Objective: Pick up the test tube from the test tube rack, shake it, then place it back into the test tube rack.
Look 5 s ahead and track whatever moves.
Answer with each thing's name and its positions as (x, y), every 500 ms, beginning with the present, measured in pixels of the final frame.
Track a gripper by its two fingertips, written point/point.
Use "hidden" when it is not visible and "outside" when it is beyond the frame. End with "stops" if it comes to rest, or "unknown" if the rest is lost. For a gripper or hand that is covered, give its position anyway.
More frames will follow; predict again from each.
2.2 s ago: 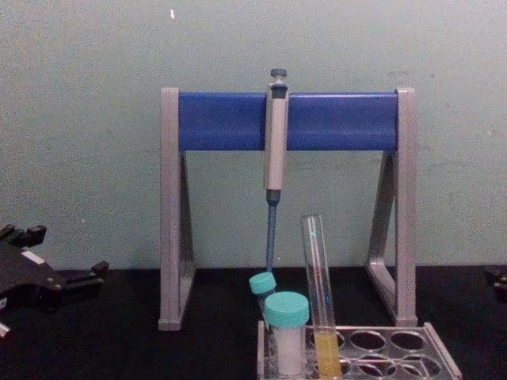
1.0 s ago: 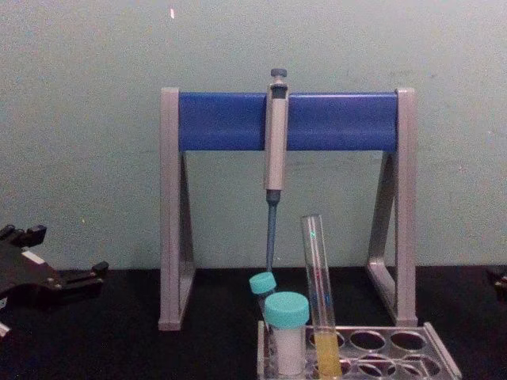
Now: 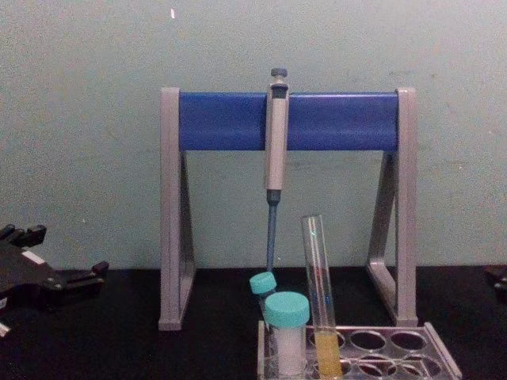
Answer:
glass test tube with yellow liquid: (324, 313) (324, 313) (324, 313) (324, 313) (324, 313) (324, 313) (324, 313) (324, 313) (325, 313) (327, 308) (335, 282)
robot's right gripper: (492, 273)/outside (467, 286)/outside (401, 286)/(454, 250) (332, 278)/(380, 245) (294, 286)/(340, 256) (282, 281)/(328, 255) (279, 278)/(325, 253) (281, 276)/(322, 254) (293, 270)/(313, 259) (300, 268)/(311, 262) (305, 249)/(315, 242)

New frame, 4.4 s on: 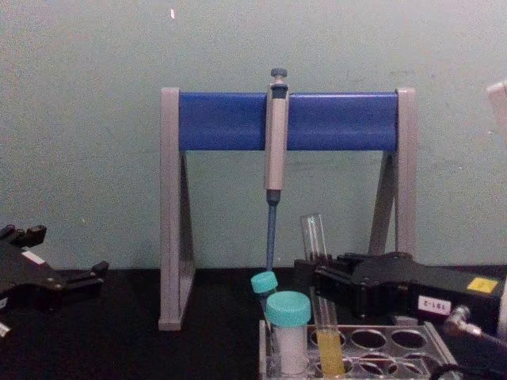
glass test tube with yellow liquid: (326, 313) (334, 287) (342, 262) (352, 231) (364, 194) (399, 201) (375, 220) (356, 201) (381, 195) (402, 219) (388, 203)
robot's right gripper: (300, 268)/(311, 262) (303, 253)/(314, 246) (319, 228)/(330, 221) (342, 155)/(354, 150) (350, 135)/(363, 130) (381, 144)/(393, 139) (362, 168)/(372, 162) (336, 144)/(347, 140) (364, 142)/(376, 137) (380, 170)/(392, 164) (334, 151)/(345, 146)

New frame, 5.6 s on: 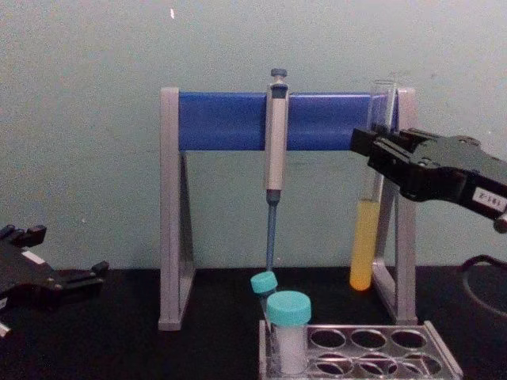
glass test tube with yellow liquid: (372, 185) (398, 211) (383, 211) (353, 195) (372, 186) (372, 188) (372, 188) (367, 196) (356, 222) (350, 245) (345, 250)
robot's right gripper: (358, 135)/(370, 130) (384, 152)/(396, 146) (354, 169)/(365, 163) (342, 138)/(354, 133) (358, 136)/(371, 131) (358, 138)/(371, 133) (357, 138)/(370, 133) (353, 142)/(365, 137) (339, 165)/(349, 159) (334, 184)/(344, 180) (329, 192)/(339, 187)

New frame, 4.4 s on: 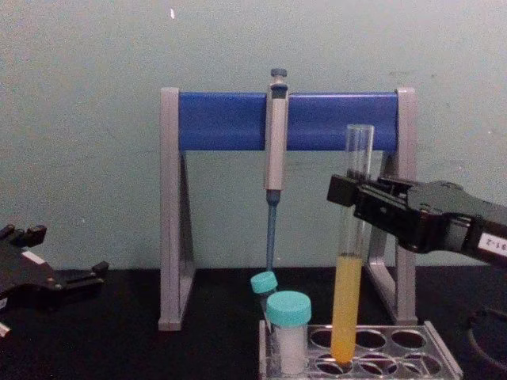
glass test tube with yellow liquid: (351, 244) (346, 249) (340, 257) (335, 277) (334, 293) (333, 308) (332, 313) (327, 313) (321, 313) stops
robot's right gripper: (334, 184)/(344, 179) (329, 190)/(339, 185) (324, 198)/(334, 193) (317, 224)/(328, 218) (312, 244)/(323, 237) (313, 260)/(324, 252) (311, 269)/(322, 262) (308, 271)/(323, 260) (295, 278)/(331, 253) (292, 281)/(337, 251) (299, 232)/(344, 202)

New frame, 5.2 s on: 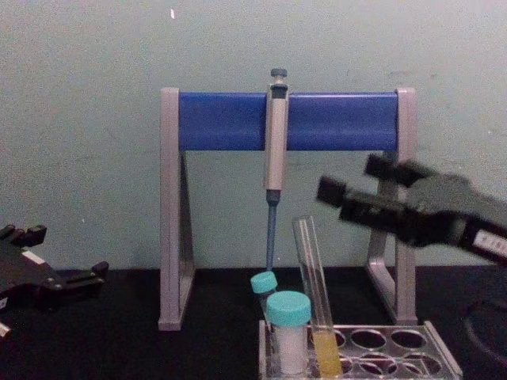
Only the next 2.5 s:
robot's right gripper: (328, 179)/(378, 155) (437, 184)/(505, 163) (465, 295)/outside (467, 339)/outside stops

